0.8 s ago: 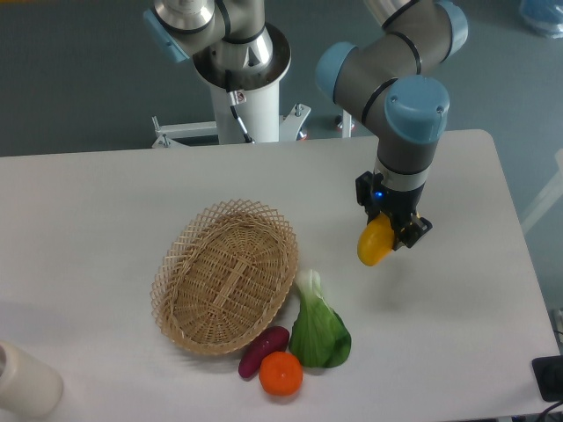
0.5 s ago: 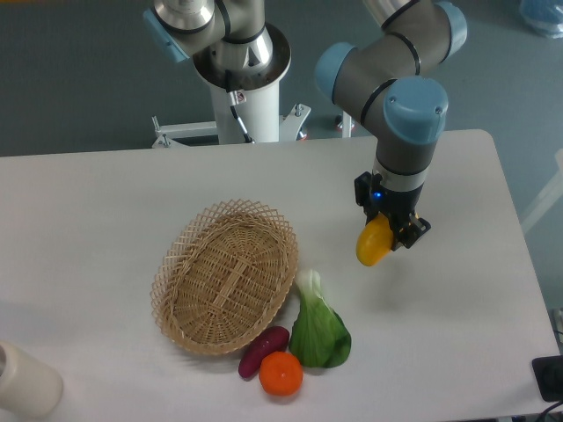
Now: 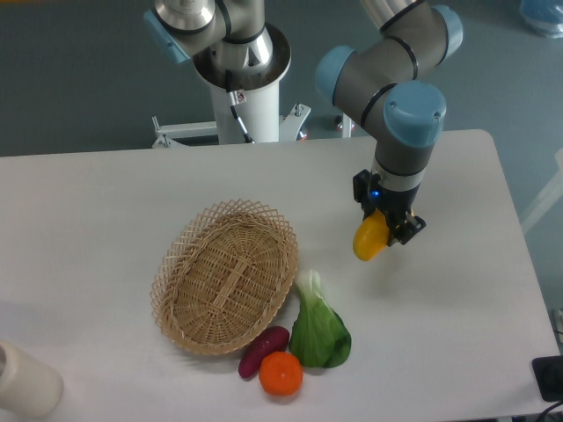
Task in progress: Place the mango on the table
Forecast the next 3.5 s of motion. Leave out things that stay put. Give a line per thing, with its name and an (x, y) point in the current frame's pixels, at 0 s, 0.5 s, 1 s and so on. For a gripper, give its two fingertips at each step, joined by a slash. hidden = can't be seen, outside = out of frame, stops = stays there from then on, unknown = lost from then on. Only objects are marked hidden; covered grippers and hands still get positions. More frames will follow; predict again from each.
yellow mango: (377, 229) (384, 212) (376, 203) (369, 198) (362, 200) stops
gripper: (386, 240)/(372, 226) (389, 221)/(378, 207) (376, 209)/(368, 196) (369, 206)/(361, 191) (376, 209)/(358, 175) (382, 209)/(363, 176) (407, 216)/(381, 183) (421, 230)/(389, 193)

